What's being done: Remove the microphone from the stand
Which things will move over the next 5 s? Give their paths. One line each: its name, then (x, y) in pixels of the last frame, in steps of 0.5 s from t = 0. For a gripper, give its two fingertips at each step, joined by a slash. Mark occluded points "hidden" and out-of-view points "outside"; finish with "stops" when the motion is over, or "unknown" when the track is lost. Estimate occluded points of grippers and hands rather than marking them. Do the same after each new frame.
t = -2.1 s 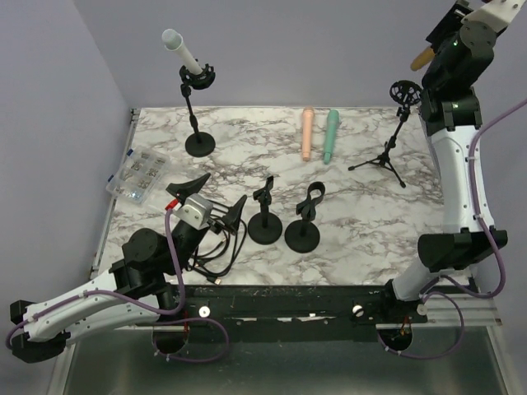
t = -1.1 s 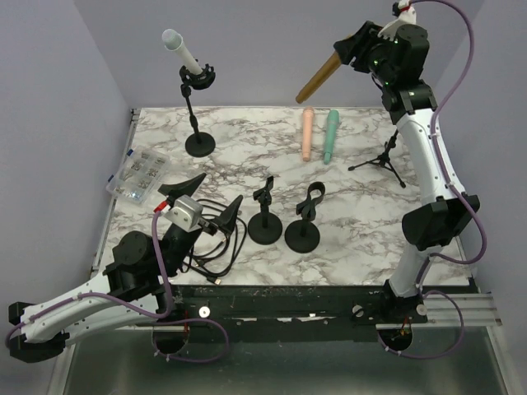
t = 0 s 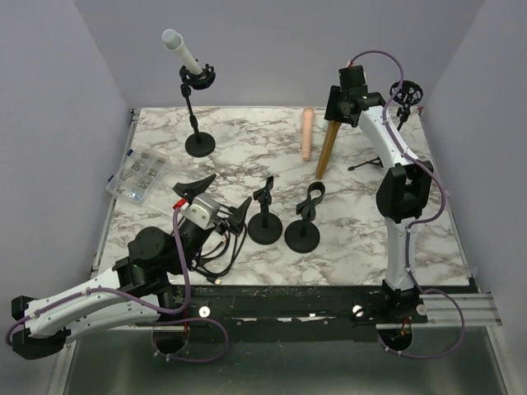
gold microphone: (329, 142) (326, 141) (323, 138) (321, 136) (321, 136) (315, 138) stops
pink microphone: (307, 133) (307, 133) (307, 133) (307, 133) (307, 133) (301, 133) (294, 132) (286, 133) (276, 133) (273, 134) (280, 133)
green microphone: (331, 135) (331, 135) (331, 135) (331, 135) (331, 135) (337, 136) (346, 138) (353, 141) (357, 142) stops
robot's left gripper: (218, 176)/(251, 197) (220, 175)/(253, 196) (229, 175)/(261, 197) (226, 175)/(259, 196) (223, 174)/(257, 195) (219, 173)/(253, 194) (208, 173)/(243, 193) (212, 176)/(246, 197) (215, 178)/(249, 198) (218, 178)/(251, 198) (220, 179)/(253, 200)
robot's right gripper: (329, 118)/(343, 120) (325, 115)/(339, 117) (323, 109)/(337, 111) (321, 106)/(334, 108) (320, 105)/(333, 107) (316, 104)/(335, 107) (327, 99)/(349, 104) (343, 150)/(364, 158) (365, 156)/(366, 172) (384, 148)/(381, 161) (389, 140)/(386, 149)

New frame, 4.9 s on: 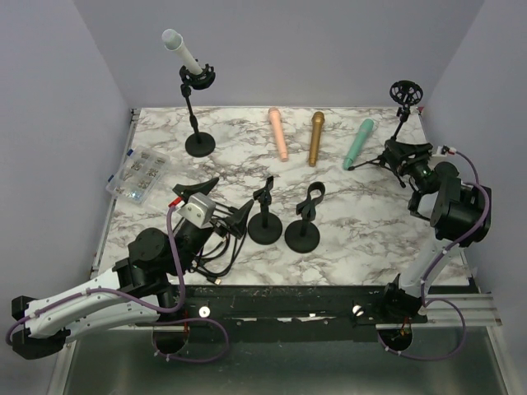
green microphone: (358, 143) (358, 143) (358, 143) (358, 143) (358, 143) (350, 140) (339, 135) (330, 132) stops
black tripod microphone stand: (394, 135) (394, 135) (401, 134) (406, 132) (407, 130) (402, 131) (393, 135) (389, 138) stops
robot's left gripper: (220, 179)/(253, 200) (220, 179)/(253, 200) (220, 179)/(253, 200) (221, 179)/(254, 200) (222, 179)/(254, 200) (222, 179)/(254, 200) (222, 179)/(254, 200) (221, 179)/(254, 200) (219, 177)/(252, 198) (224, 169)/(257, 189) (178, 118)/(216, 119)
robot's right gripper: (388, 141)/(385, 151) (389, 142)/(388, 147) (393, 142)/(393, 146) (400, 140)/(404, 144) (399, 139)/(404, 142) (392, 141)/(398, 141) (388, 141)/(396, 140) (379, 118)/(402, 121) (355, 95)/(381, 102) (330, 119)/(347, 123) (322, 130)/(339, 130)

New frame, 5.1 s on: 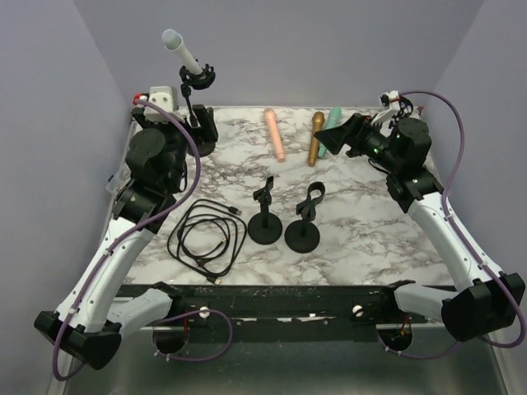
white microphone: (182, 53) (182, 53) (182, 53) (182, 52) (181, 48) (172, 38) (172, 39) (233, 75) (263, 116) (268, 135) (266, 147)
robot's left gripper: (172, 109)/(210, 108) (159, 68)/(190, 58) (164, 51)/(193, 43) (170, 54)/(192, 48) (170, 40)/(183, 39) (159, 27)/(173, 26) (146, 13)/(162, 12) (229, 49)/(240, 48) (265, 101)/(274, 99) (264, 121)/(273, 118) (260, 132)/(268, 128)
robot's right gripper: (318, 132)/(335, 131) (314, 137)/(333, 133) (311, 138)/(332, 135) (311, 138)/(331, 136) (310, 139)/(331, 137) (310, 141)/(330, 139) (309, 142)/(330, 141) (309, 144)/(329, 141) (308, 144)/(329, 142) stops

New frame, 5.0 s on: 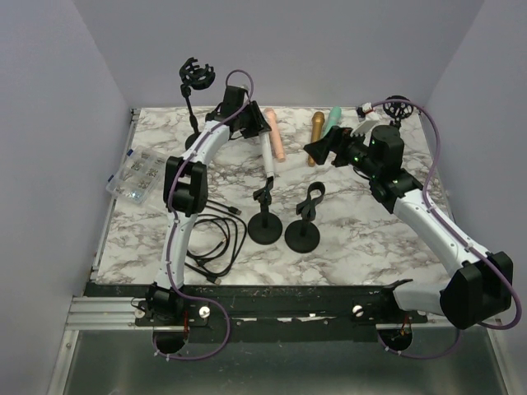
pink microphone: (274, 133) (275, 133) (289, 132) (301, 132) (306, 132) stops
white microphone: (266, 148) (268, 148) (280, 147) (289, 147) stops
robot's left gripper: (260, 132)/(268, 128) (255, 134)/(270, 124) (253, 136)/(270, 127) (245, 108)/(265, 105) (203, 88)/(222, 83) (173, 89)/(183, 78) (175, 92)/(184, 81) (174, 94)/(183, 82) (174, 94)/(183, 83) (172, 100)/(182, 90) (174, 110)/(184, 100)
robot's right gripper: (306, 146)/(326, 144) (305, 147)/(326, 145) (304, 148)/(325, 146) (302, 151)/(322, 150) (301, 152)/(321, 151) (300, 152)/(320, 152) (299, 154)/(319, 153) stops

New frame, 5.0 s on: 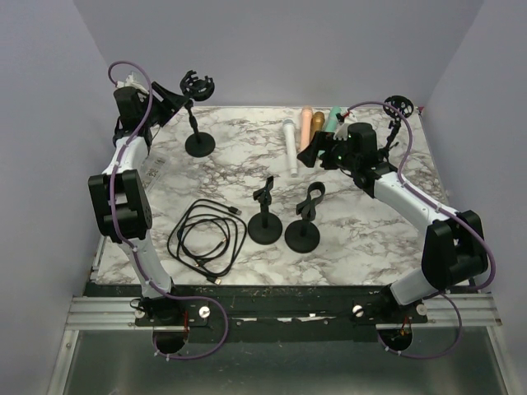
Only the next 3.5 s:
robot's left gripper: (174, 111)/(184, 100) (178, 124)/(187, 112) (176, 123)/(187, 110) (167, 101)/(183, 89) (217, 129)/(238, 134) (197, 176)/(219, 191) (193, 191)/(215, 206) (191, 194)/(214, 209)
robot's right gripper: (299, 156)/(319, 156) (299, 156)/(319, 156) (299, 156)/(319, 156) (300, 153)/(321, 153) (319, 144)/(343, 145) (358, 176)/(383, 178) (366, 190)/(390, 195) (365, 186)/(390, 192)

